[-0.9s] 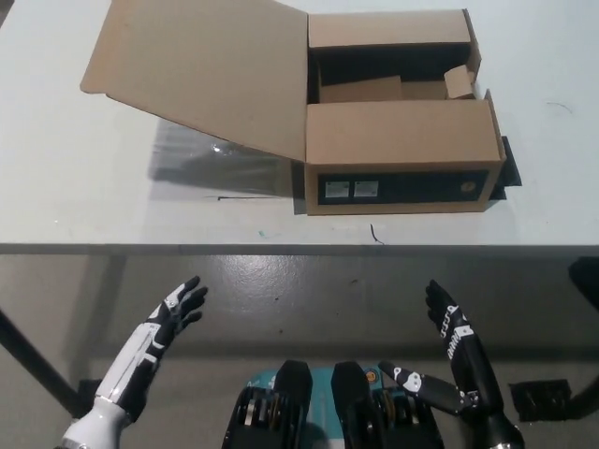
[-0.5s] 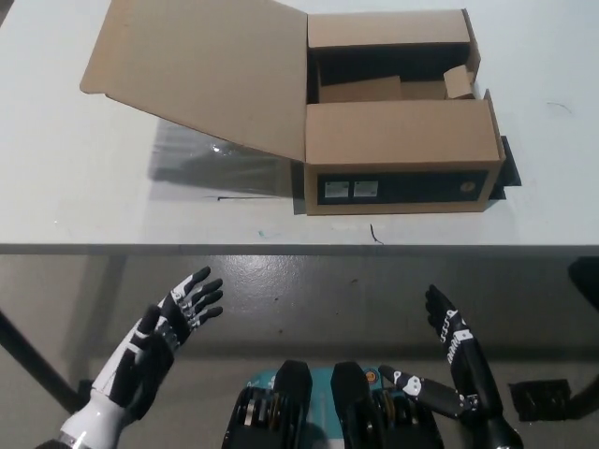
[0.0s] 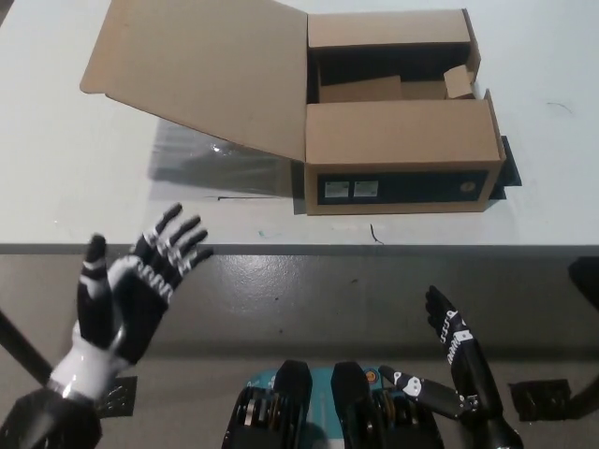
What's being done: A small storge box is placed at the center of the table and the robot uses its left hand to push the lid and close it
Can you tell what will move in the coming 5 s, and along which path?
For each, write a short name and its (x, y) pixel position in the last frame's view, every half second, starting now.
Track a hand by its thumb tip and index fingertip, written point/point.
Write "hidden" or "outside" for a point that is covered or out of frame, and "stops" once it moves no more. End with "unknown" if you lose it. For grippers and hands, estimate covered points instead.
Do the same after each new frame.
brown cardboard box lid: (206, 62) (206, 62) (205, 61) (206, 55) (207, 51) (246, 37) (321, 22) (404, 82) (408, 74) stops
left robot hand: (98, 238)/(178, 207) (44, 172)/(144, 145) (41, 147)/(143, 123) (54, 119)/(154, 101) (82, 90)/(171, 82) outside outside (365, 23)/(416, 66) (343, 17)/(402, 51) (264, 48)/(340, 60) (172, 192)/(247, 174)
right robot hand: (381, 369)/(431, 288) (381, 370)/(432, 289) (381, 368)/(432, 286) (381, 366)/(432, 282) (379, 364)/(431, 280) (378, 363)/(431, 279) (378, 364)/(430, 280) (380, 377)/(431, 291) (376, 376)/(427, 288) (376, 381)/(425, 293) (376, 384)/(424, 296)

